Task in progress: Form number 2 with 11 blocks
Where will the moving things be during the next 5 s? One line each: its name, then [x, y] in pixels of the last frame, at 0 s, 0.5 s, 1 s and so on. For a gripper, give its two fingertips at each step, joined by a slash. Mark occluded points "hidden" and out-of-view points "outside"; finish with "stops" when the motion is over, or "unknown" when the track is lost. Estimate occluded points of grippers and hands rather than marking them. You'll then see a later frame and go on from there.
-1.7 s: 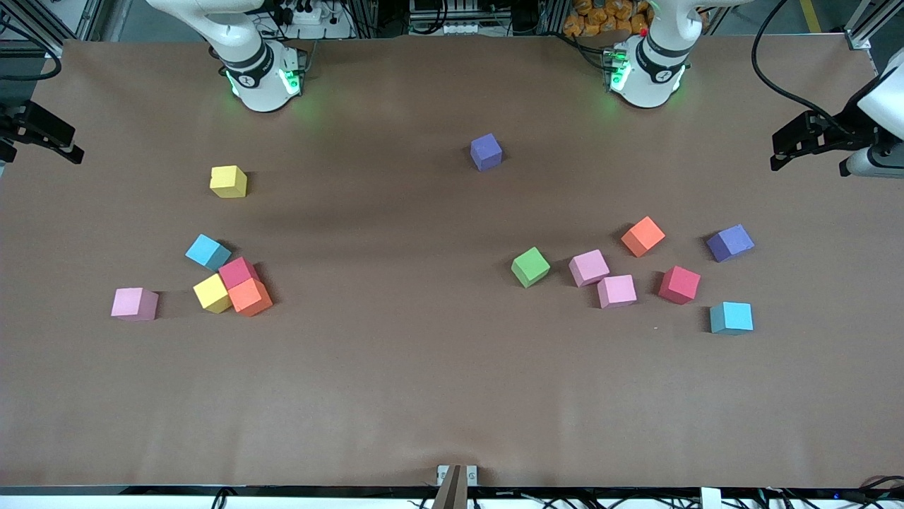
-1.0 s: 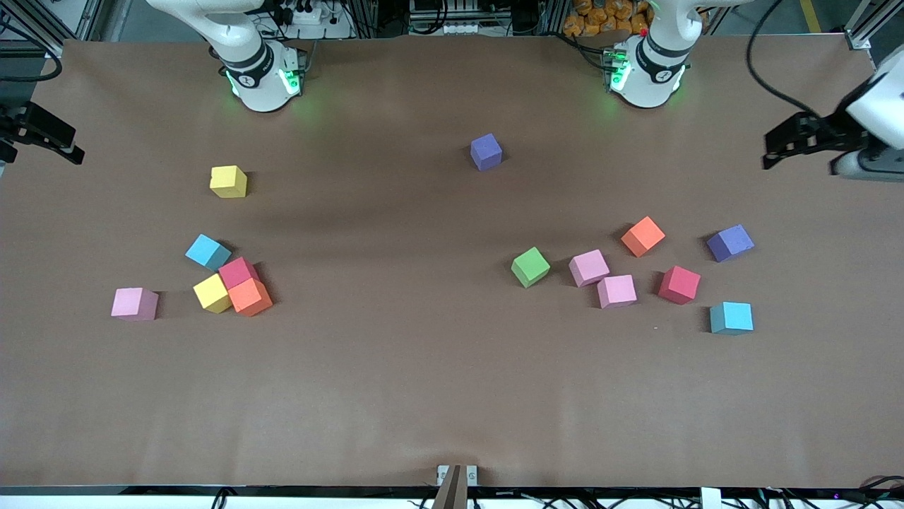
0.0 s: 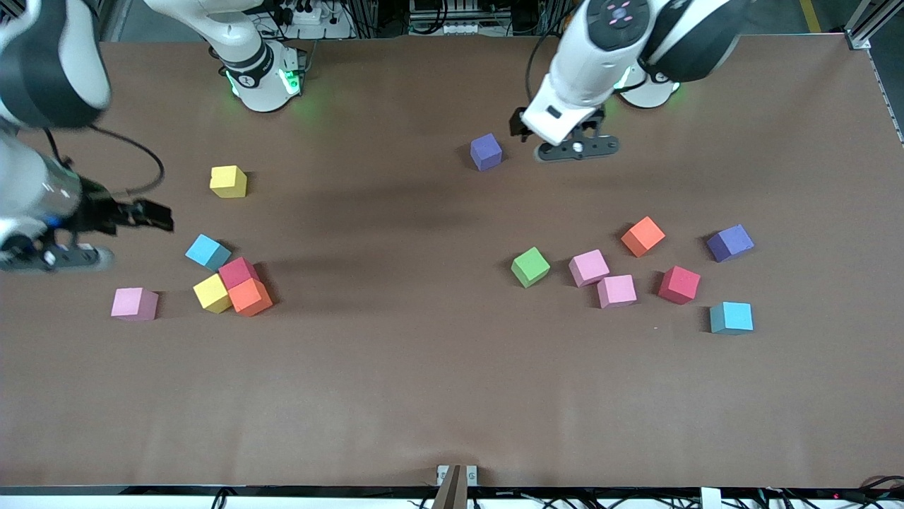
orange cube: [250, 297] [250, 297] [250, 297] [250, 297] [250, 297] [251, 297] [253, 297] [262, 299] [276, 303] [285, 303] [298, 302]
robot's left gripper: [524, 139]/[571, 134] [491, 137]/[531, 128] [478, 140]/[514, 132] [468, 139]/[500, 125] [467, 147]/[498, 132] [472, 156]/[501, 141] [475, 160]/[494, 151] [476, 165]/[497, 162] [459, 145]/[480, 144] [452, 146]/[472, 144] [448, 147]/[468, 145]
robot's right gripper: [117, 229]/[169, 225] [165, 287]/[210, 277] [208, 309]/[247, 292] [227, 308]/[261, 291] [231, 307]/[265, 290] [236, 307]/[265, 292] [241, 305]/[262, 295] [249, 310]/[270, 299] [263, 312]/[284, 299] [273, 311]/[293, 297] [285, 308]/[305, 293]

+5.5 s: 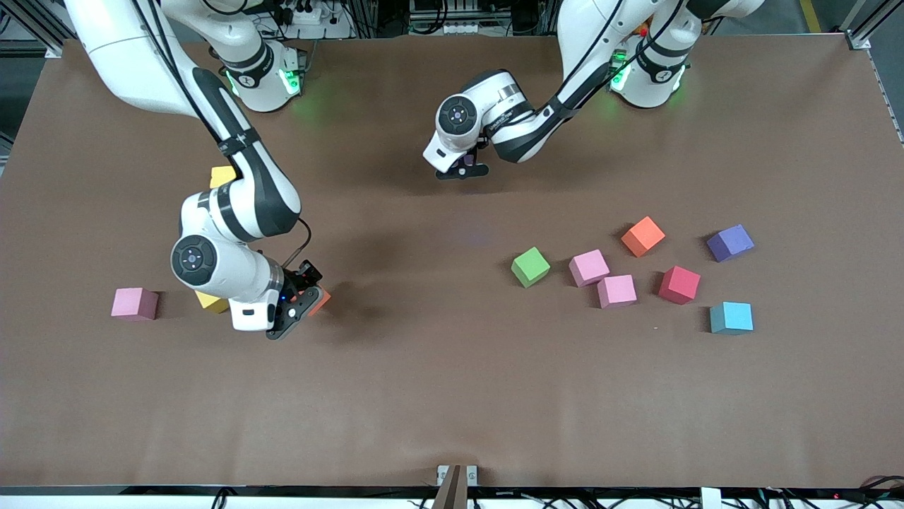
orange cube: [311, 298] [331, 284] [357, 251] [384, 217] [406, 184] [422, 152] [429, 147] [432, 148] stops
robot's left gripper: [448, 150]/[468, 148] [440, 157]/[473, 155] [470, 202]/[508, 192] [538, 273]/[570, 252] [534, 292]/[561, 267] [519, 283]/[544, 257] [518, 282]/[543, 257] [518, 283]/[543, 257] [519, 280]/[544, 255] [523, 276]/[540, 258] [527, 275]/[542, 264]
robot's right gripper: [299, 306]/[316, 288] [319, 292]/[335, 273] [338, 267]/[351, 246] [383, 228]/[391, 206] [409, 189]/[413, 168] [424, 158]/[428, 138] [431, 153]/[434, 134] [433, 157]/[436, 139] [438, 158]/[441, 139] [441, 159]/[444, 136] [443, 163]/[448, 133]

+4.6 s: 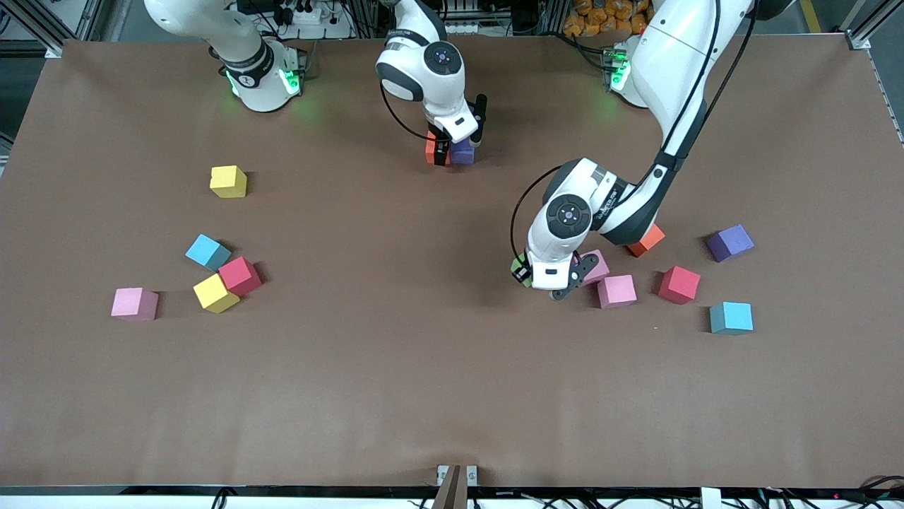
green cube: [530, 269] hidden hidden hidden hidden hidden [516, 175] [508, 165] [505, 161] [497, 155] [492, 152]
robot's left gripper: [523, 275]/[539, 260] [533, 274]/[550, 264] [565, 252]/[586, 248] [589, 241]/[610, 241] [589, 225]/[608, 234] [544, 199]/[560, 212] [508, 164]/[518, 179] [505, 156]/[511, 172] [499, 152]/[502, 168] [493, 144]/[495, 159] [490, 142]/[490, 157]
robot's right gripper: [441, 162]/[446, 134] [441, 161]/[447, 131] [436, 153]/[441, 122] [408, 176]/[422, 144] [351, 227]/[379, 196] [266, 266]/[304, 243] [198, 284]/[240, 268] [177, 291]/[216, 275] [119, 283]/[160, 274] [95, 292]/[135, 285] [104, 299]/[142, 294]

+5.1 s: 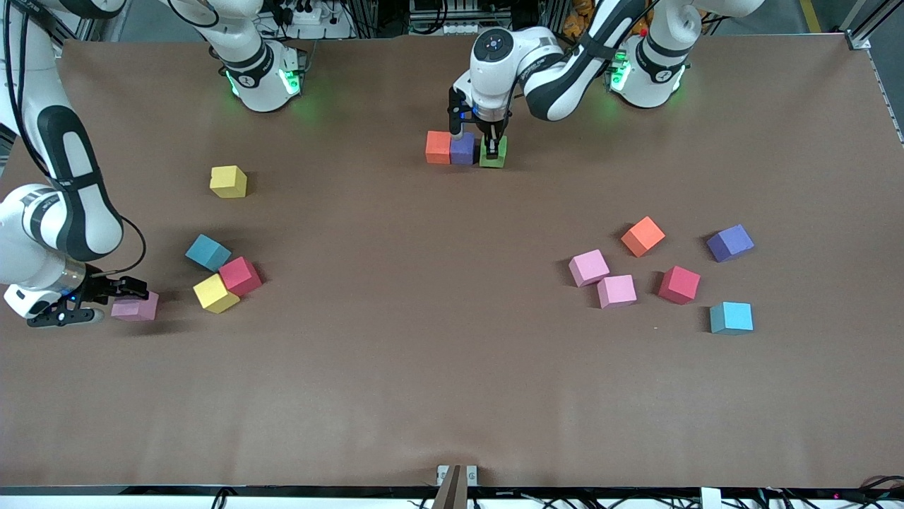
pink cube: [134, 304] [134, 304] [134, 305] [129, 309] [154, 314] [230, 311] [312, 297] [382, 272] [429, 242] [467, 214] [476, 198]
robot's left gripper: [489, 141]/[490, 157] [485, 143]/[486, 158] [484, 142]/[485, 157] [481, 135]/[483, 160] [482, 133]/[485, 164] [523, 146]/[538, 178] [614, 210]/[647, 242] [618, 245]/[643, 282] [593, 252]/[614, 288] [583, 257]/[600, 291] [578, 253]/[594, 287]
robot's right gripper: [106, 300]/[144, 296] [110, 305]/[147, 301] [119, 307]/[145, 305] [118, 308]/[140, 305] [133, 320]/[156, 314] [211, 318]/[233, 311] [301, 301]/[324, 297] [382, 273]/[404, 272] [427, 243]/[449, 243] [456, 211]/[477, 211] [466, 196]/[486, 196]

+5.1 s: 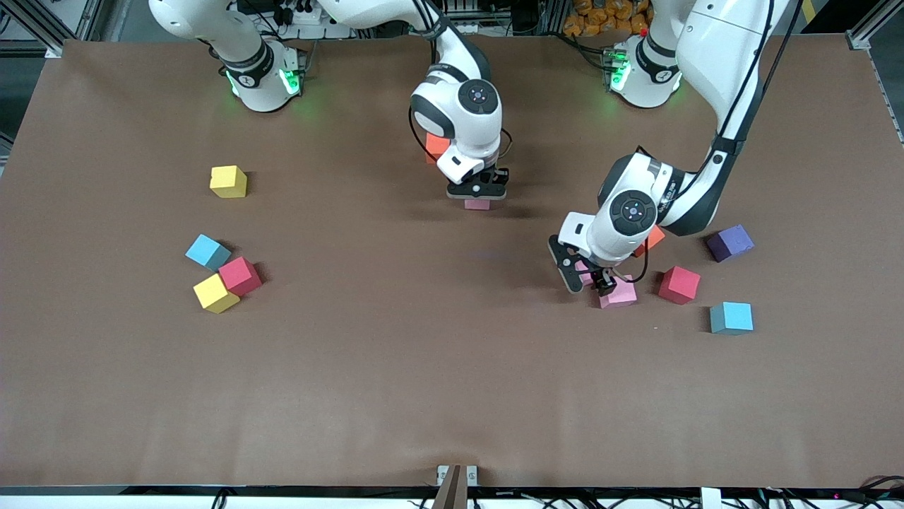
pink cube: [477, 195] [480, 185] [482, 182] [483, 180] [484, 177] [483, 173] [483, 173] [483, 172] [483, 171] hidden [483, 171]
pink cube: [589, 267] [589, 267] [589, 267] [589, 267] [591, 268] [597, 270] [602, 269] [599, 266] [576, 253] [578, 246] hidden
robot's left gripper: [577, 252]/[594, 286] [580, 251]/[596, 284] [580, 249]/[596, 282] [582, 250]/[598, 283] [582, 252]/[597, 282] [588, 261]/[598, 280] [598, 260]/[610, 278] [591, 256]/[606, 273] [565, 241]/[583, 255] [563, 232]/[583, 242] [537, 217]/[558, 223]
robot's right gripper: [467, 193]/[487, 194] [471, 184]/[490, 185] [472, 181]/[492, 181] [474, 177]/[494, 177] [474, 176]/[494, 176] [474, 173]/[493, 173] [474, 172]/[493, 172] [468, 171]/[493, 172] [464, 175]/[498, 177] [452, 195]/[489, 199] [360, 253]/[401, 251]

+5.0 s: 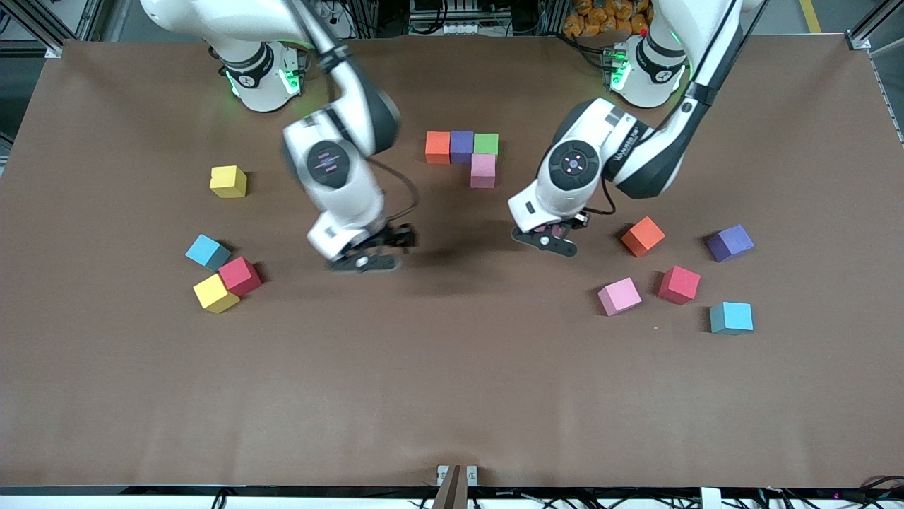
robot's left gripper: [537, 217]/[558, 223] [511, 206]/[532, 208] [483, 194]/[503, 194] [480, 194]/[499, 193] [476, 197]/[494, 196] [477, 193]/[496, 193] [477, 190]/[495, 190] [476, 191]/[495, 190] [475, 192]/[494, 192] [470, 189]/[494, 189] [465, 188]/[500, 188]
robot's right gripper: [360, 253]/[401, 251] [273, 269]/[312, 252] [210, 250]/[245, 225] [159, 249]/[187, 221] [170, 263]/[196, 235] [188, 268]/[212, 241] [197, 265]/[219, 238] [199, 262]/[219, 235] stops

